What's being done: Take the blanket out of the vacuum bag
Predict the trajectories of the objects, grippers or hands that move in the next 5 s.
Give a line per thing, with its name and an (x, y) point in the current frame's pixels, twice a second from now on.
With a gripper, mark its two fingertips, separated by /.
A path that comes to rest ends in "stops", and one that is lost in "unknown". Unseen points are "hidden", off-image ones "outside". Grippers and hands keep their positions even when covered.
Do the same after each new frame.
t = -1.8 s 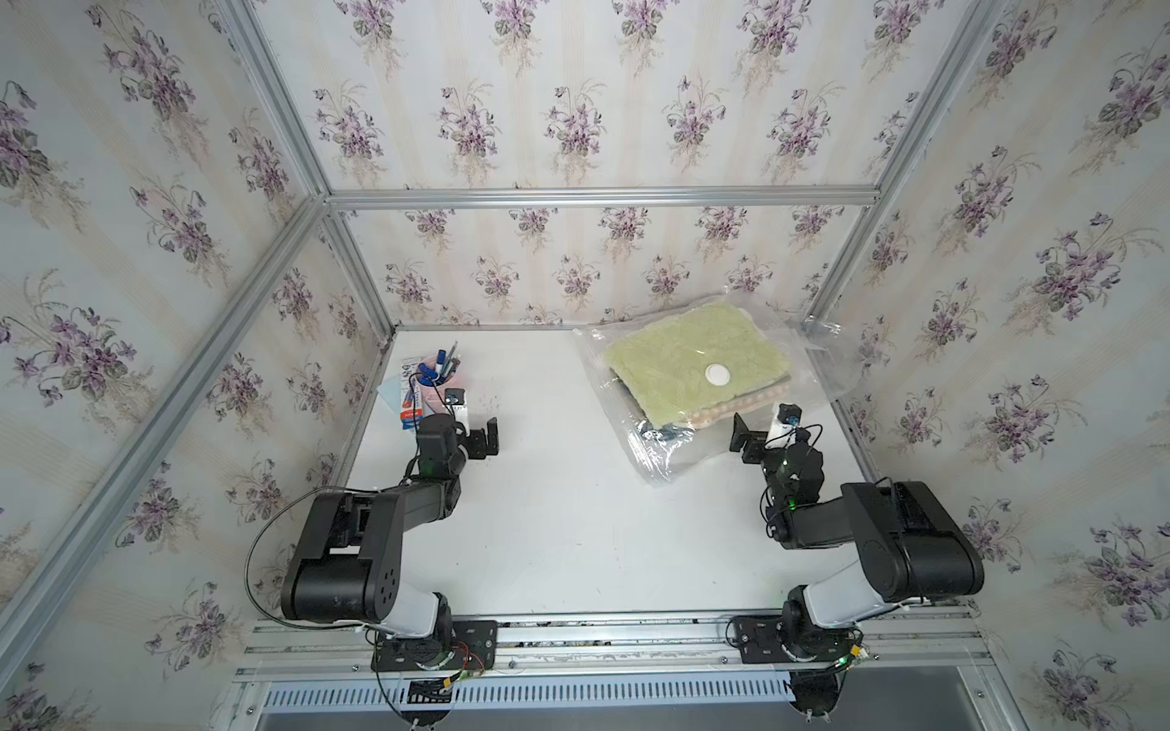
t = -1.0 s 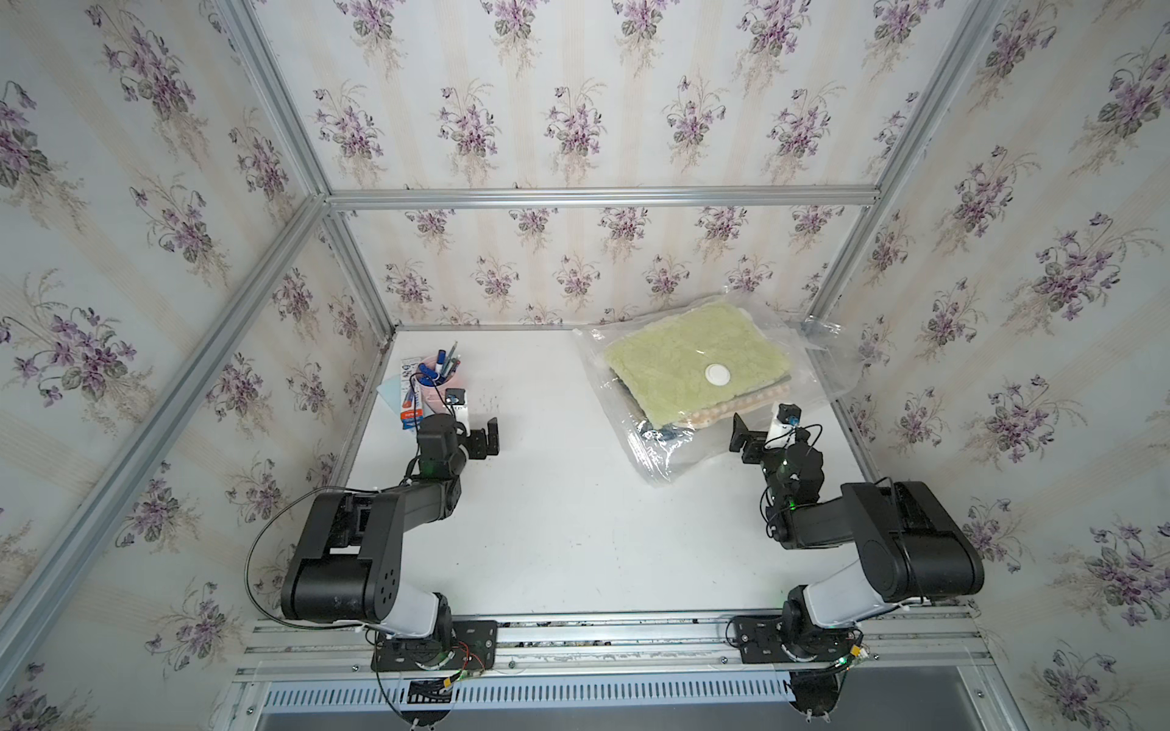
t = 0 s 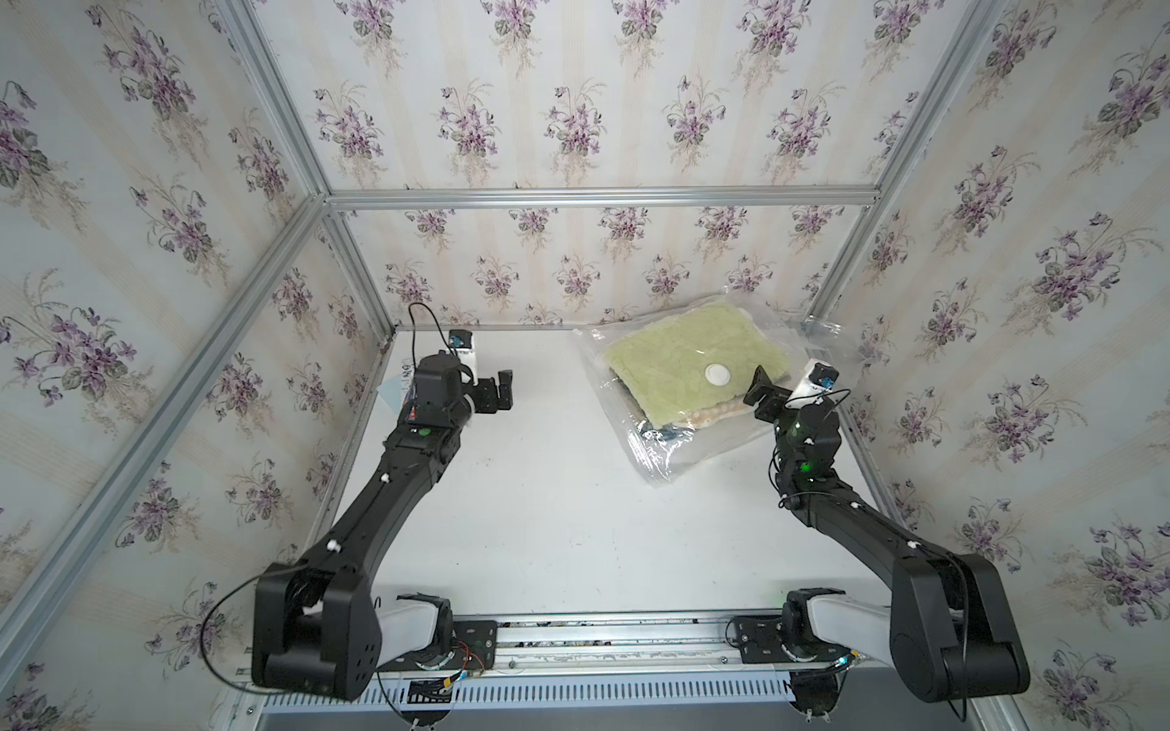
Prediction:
clear plastic vacuum bag: (704, 375) (704, 375) (704, 375) (704, 375) (704, 375) (704, 375) (701, 379) (686, 389) (640, 400) (620, 402) (620, 402)
light green fleece blanket: (695, 362) (695, 362) (695, 362) (695, 362) (695, 362) (697, 362) (694, 367) (682, 378) (641, 389) (620, 393) (620, 393)
robot's left gripper: (465, 372)/(511, 373) (485, 415)/(525, 401) (516, 418)/(559, 412) (571, 397)/(606, 398) (593, 387)/(620, 383) (602, 372)/(616, 367) (607, 377)/(608, 376) (615, 420)/(617, 420) (602, 489)/(634, 495) (547, 493)/(588, 504) (508, 439)/(537, 434)
robot's right gripper: (759, 368)/(804, 382) (753, 382)/(775, 398) (735, 382)/(755, 399) (730, 372)/(751, 394) (740, 376)/(759, 399) (743, 385)/(760, 408) (753, 379)/(767, 402) (731, 380)/(743, 400) (659, 366)/(676, 378) (664, 365)/(685, 375) (673, 380)/(687, 387)

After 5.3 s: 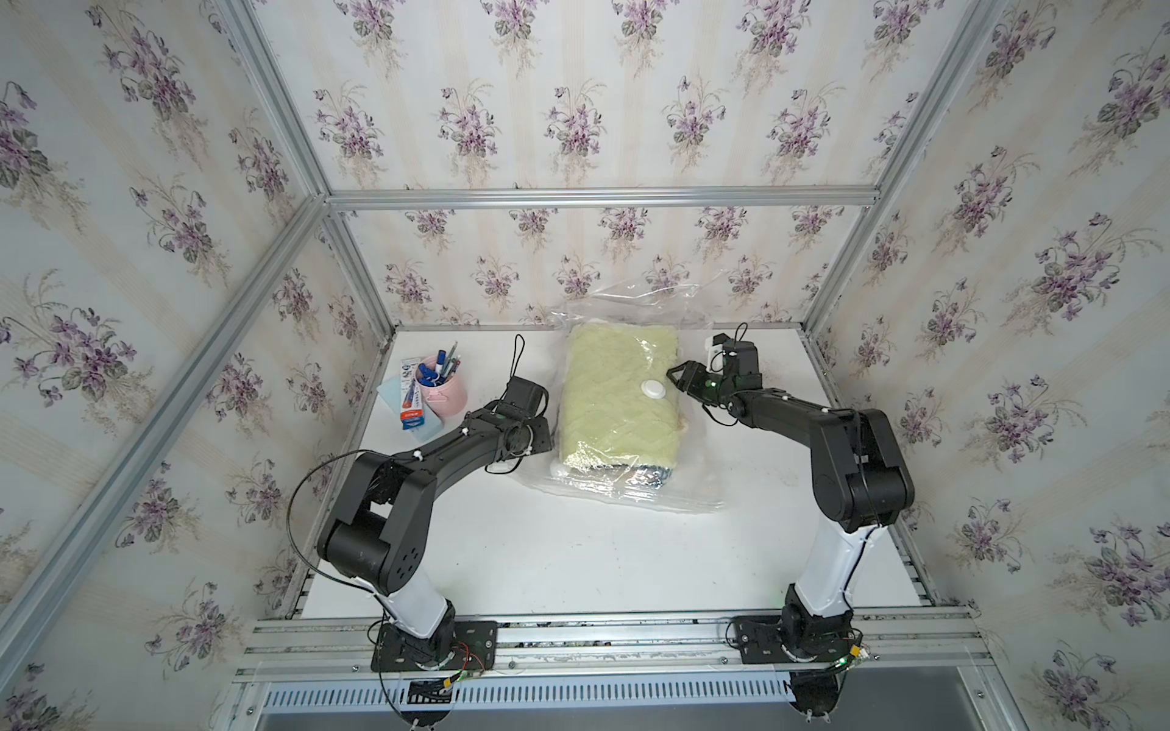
clear plastic vacuum bag: (620, 402) (594, 397) (574, 400) (576, 400) (579, 396) stops
light green fleece blanket: (620, 393) (594, 400) (578, 404) (578, 404) (585, 399) (586, 393) stops
robot's left gripper: (523, 443)/(546, 438) (526, 476)/(546, 471) (518, 479)/(541, 473) (517, 485)/(540, 478) (539, 480)/(564, 474) (542, 466)/(567, 459) (513, 469)/(551, 462) (534, 474)/(575, 485) (558, 487)/(594, 512) (574, 494)/(604, 527) (585, 483)/(611, 516)
robot's right gripper: (667, 373)/(682, 381) (614, 364)/(627, 369) (590, 358)/(605, 365) (638, 356)/(656, 365) (653, 401)/(670, 412) (636, 385)/(650, 396) (657, 383)/(674, 394) (673, 425)/(692, 435) (687, 428)/(705, 436) (689, 455)/(701, 467) (689, 473)/(696, 485)

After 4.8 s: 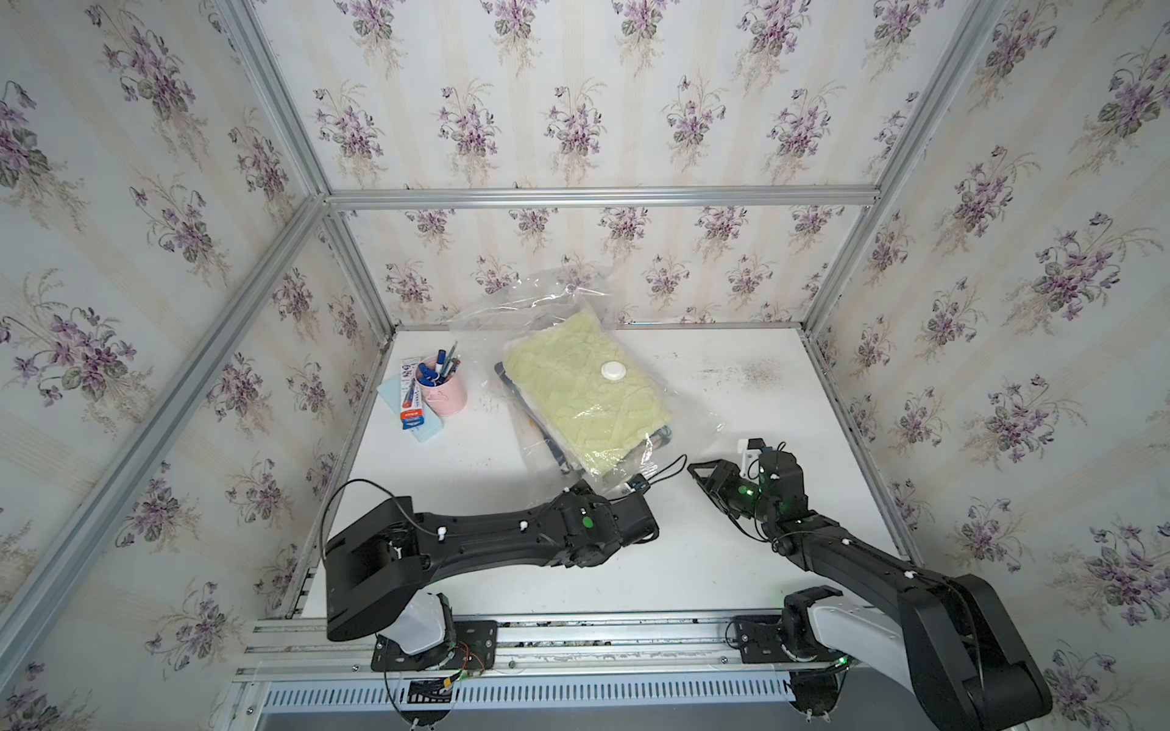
robot's left gripper: (580, 493)/(607, 528) (593, 478)/(607, 493) (595, 460)/(602, 466) (595, 451)/(607, 458) (599, 452)/(613, 461) (601, 456)/(610, 462) (600, 457)/(609, 462) (595, 452)/(604, 456) (592, 455)/(601, 459) (590, 460)/(602, 467) (571, 471)/(607, 497)
robot's right gripper: (689, 468)/(698, 480) (688, 477)/(693, 487) (676, 488)/(679, 493) (658, 476)/(660, 480) (645, 456)/(648, 464) (636, 441)/(638, 450) (620, 441)/(623, 452) (608, 431)/(609, 436) (610, 441)/(615, 453) stops

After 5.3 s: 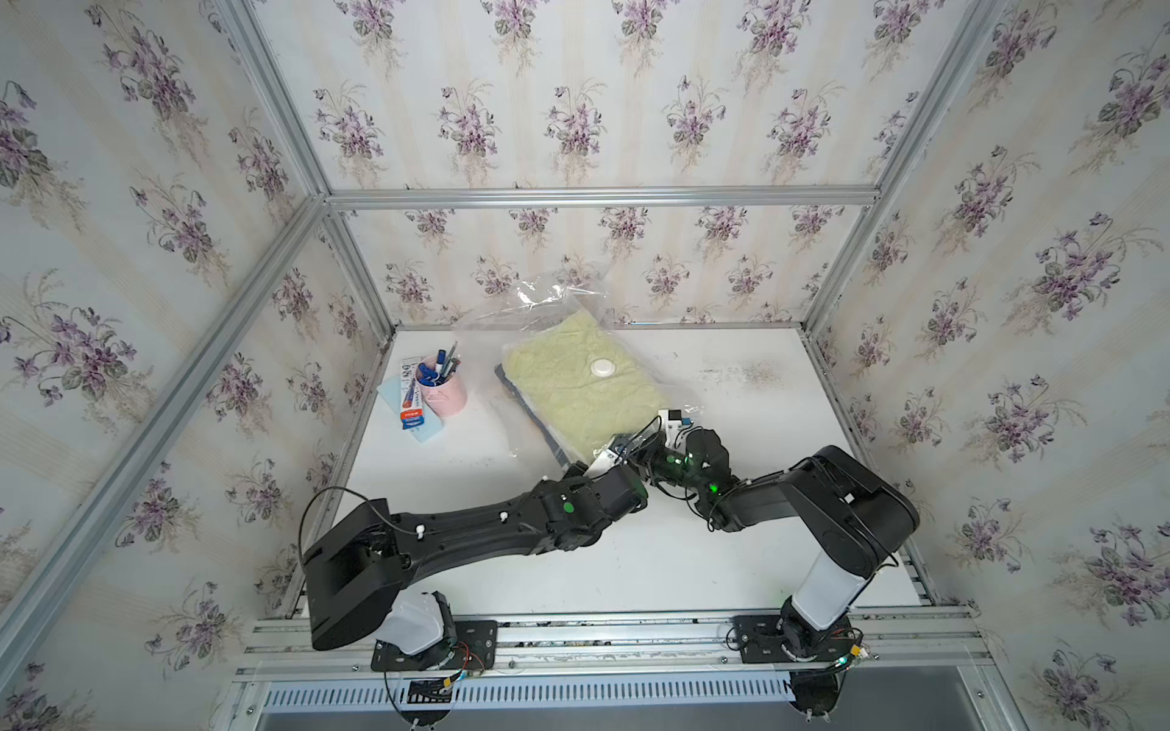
light green fleece blanket: (583, 387) (581, 387) (581, 388) (581, 389) (581, 389) (581, 390) (588, 401) (604, 419) (623, 419) (644, 402) (686, 365)
robot's left gripper: (583, 468)/(601, 480) (582, 448)/(583, 449) (584, 446)/(585, 447) (584, 448)/(586, 448) (583, 448)/(585, 449) (581, 445)/(583, 445) (581, 442)/(583, 443) (580, 444)/(582, 445) (576, 448)/(578, 449) stops
robot's right gripper: (613, 438)/(616, 449) (614, 431)/(614, 432) (601, 440)/(601, 441) (606, 443)/(610, 453) (610, 430)/(611, 440) (609, 421)/(609, 422) (617, 441)/(617, 442) (646, 447)/(646, 448) (653, 421)/(653, 421) (660, 367)/(660, 367) (710, 294)/(710, 294)

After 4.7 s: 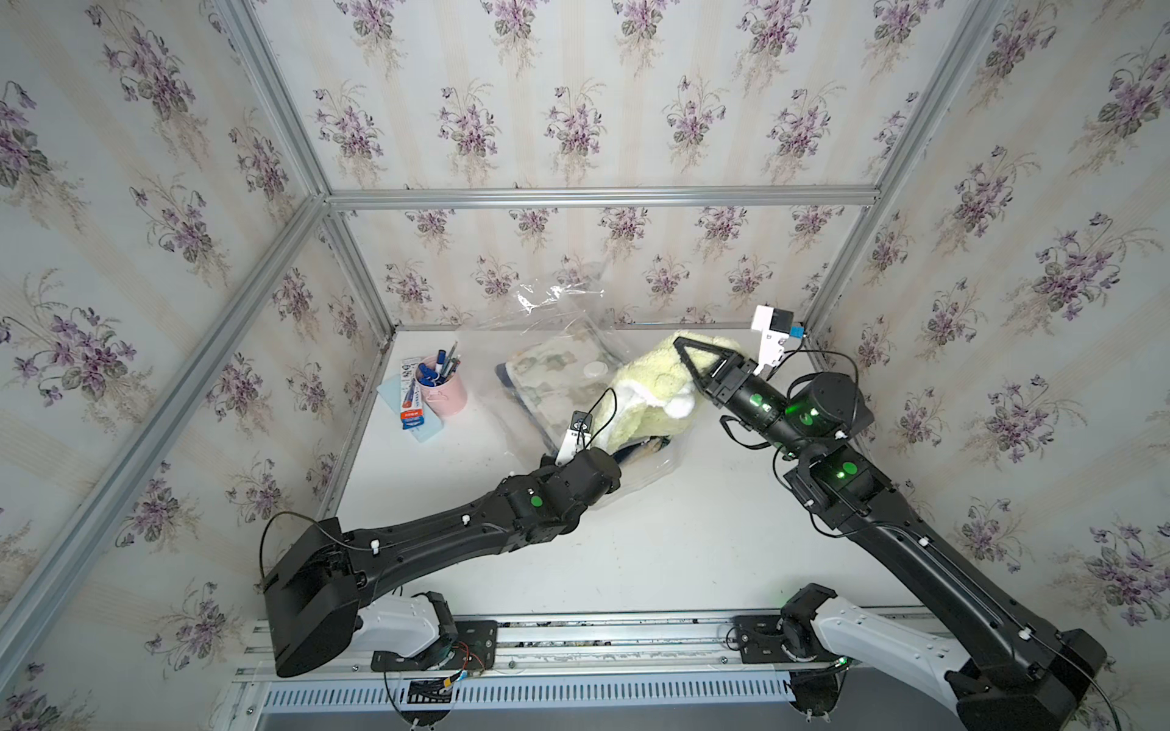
light green fleece blanket: (653, 395) (708, 346) (764, 351) (777, 369) (776, 365) (764, 318) (760, 402) (762, 408) stops
robot's left gripper: (575, 453)/(577, 454) (576, 461)/(578, 461) (575, 464)/(577, 464) (561, 467)/(563, 468) (555, 465)/(557, 465) (559, 458)/(561, 458) (560, 463)/(562, 464) (556, 467)/(558, 467) stops
robot's right gripper: (677, 341)/(677, 341) (743, 276)/(743, 276) (815, 293)/(814, 294) (820, 319)/(820, 320) (821, 322)/(821, 323) (808, 265)/(807, 266) (770, 443)/(770, 444) (774, 451)/(776, 476) (746, 424)/(754, 433) (745, 455)/(750, 460) (743, 436)/(751, 443)

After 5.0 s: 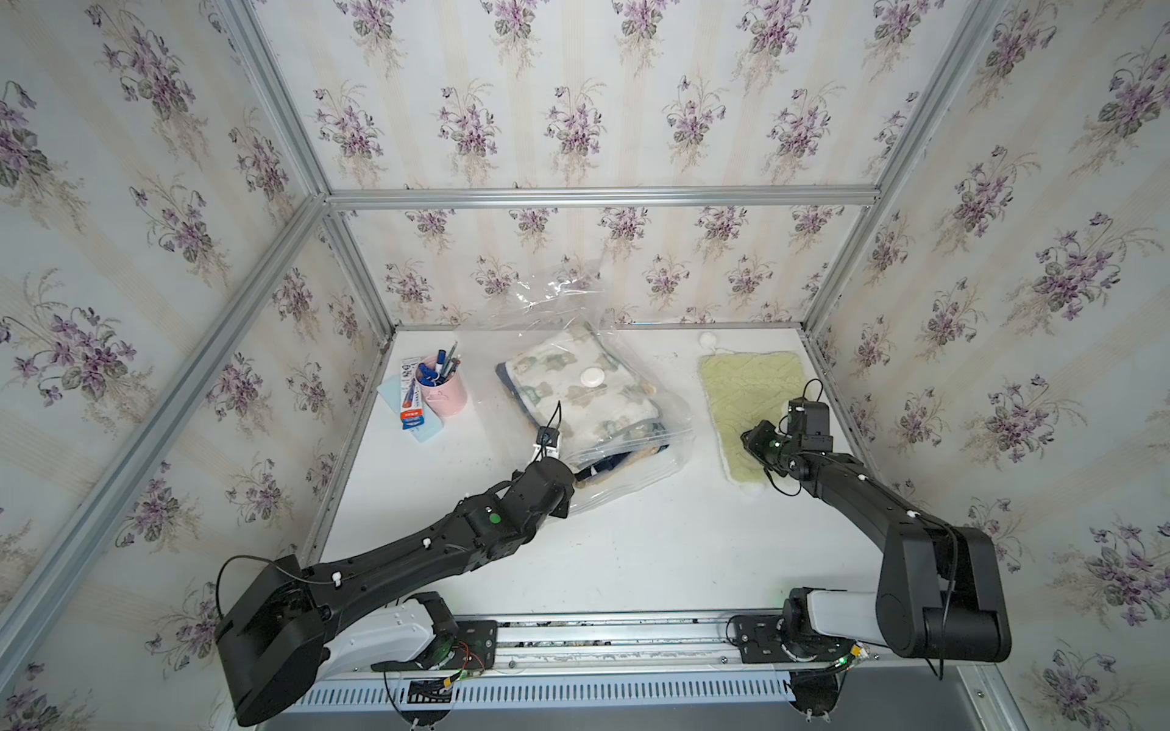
robot's left gripper: (555, 473)/(557, 473) (556, 474)/(558, 474) (558, 471)/(560, 471) (559, 473)/(561, 473) (558, 471)/(560, 471) (559, 471)/(561, 472) (560, 471)/(562, 471) (569, 474)/(571, 475) (584, 469)/(586, 470) (593, 461)/(595, 462) (578, 472)/(582, 473)
robot's right gripper: (743, 436)/(751, 443) (720, 387)/(737, 395) (699, 376)/(711, 378) (712, 370)/(713, 370) (748, 348)/(749, 348) (728, 348)/(733, 350) (720, 351)/(735, 359) (717, 419)/(729, 428) (715, 426)/(727, 435) (741, 416)/(752, 425) (737, 453)/(747, 463)

